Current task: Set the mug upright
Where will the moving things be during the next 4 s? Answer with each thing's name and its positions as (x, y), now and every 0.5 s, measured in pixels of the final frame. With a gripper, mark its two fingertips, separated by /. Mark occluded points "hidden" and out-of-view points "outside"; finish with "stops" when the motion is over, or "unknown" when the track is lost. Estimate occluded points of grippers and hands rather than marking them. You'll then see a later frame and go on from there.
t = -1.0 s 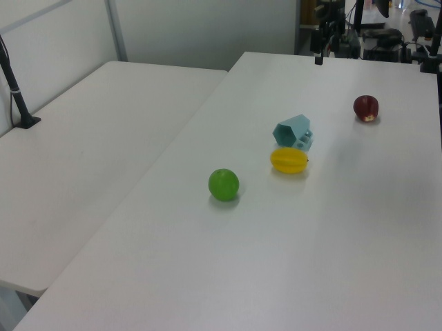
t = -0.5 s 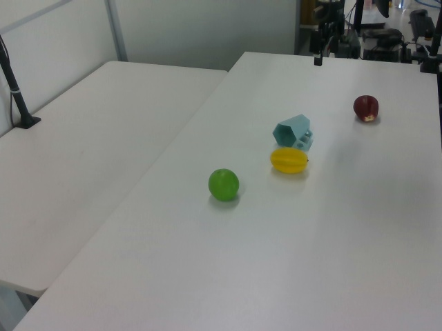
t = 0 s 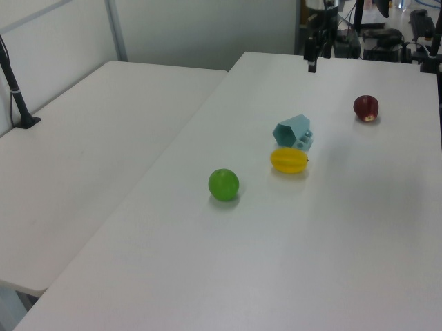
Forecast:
light blue faceted mug: (294, 133) (294, 133) (294, 133) (297, 129) (296, 124) (292, 118) (287, 127) stops
gripper: (326, 59)/(312, 72) (304, 91)/(293, 111) (299, 108)/(289, 131) (298, 117)/(294, 126) (297, 111)/(295, 115) (297, 102)/(297, 102) (293, 110)/(293, 110) (295, 105)/(288, 114) (315, 71)/(302, 85)

